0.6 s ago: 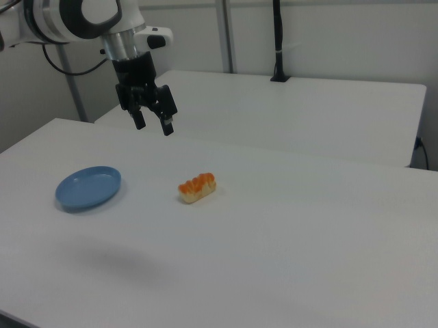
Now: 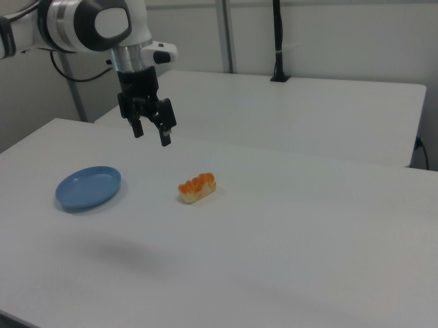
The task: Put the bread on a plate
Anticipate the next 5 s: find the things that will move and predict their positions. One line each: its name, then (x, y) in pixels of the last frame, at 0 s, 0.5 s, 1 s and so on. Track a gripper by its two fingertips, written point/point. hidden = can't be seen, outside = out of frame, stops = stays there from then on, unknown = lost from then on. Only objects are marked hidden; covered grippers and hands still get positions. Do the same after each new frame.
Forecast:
orange-topped bread roll: (197, 188) (197, 188) (197, 188) (197, 188) (197, 188) (197, 188) (197, 188) (176, 177) (151, 165) (128, 164) (106, 175)
gripper: (166, 144)/(142, 137) (167, 143)/(142, 136) (170, 141)/(146, 133) (205, 167)/(183, 158) (213, 189)/(196, 177) (200, 193)/(186, 180) (201, 197)/(188, 185) (201, 183)/(194, 177) (176, 167)/(167, 161) (123, 167)/(114, 162) (88, 180)/(79, 176)

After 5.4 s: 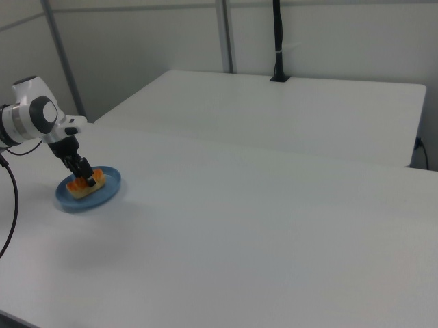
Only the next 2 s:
gripper: (92, 185)/(82, 180) (93, 171)/(81, 164) (119, 145)/(101, 141) (156, 133)/(133, 127) (173, 138)/(148, 131)

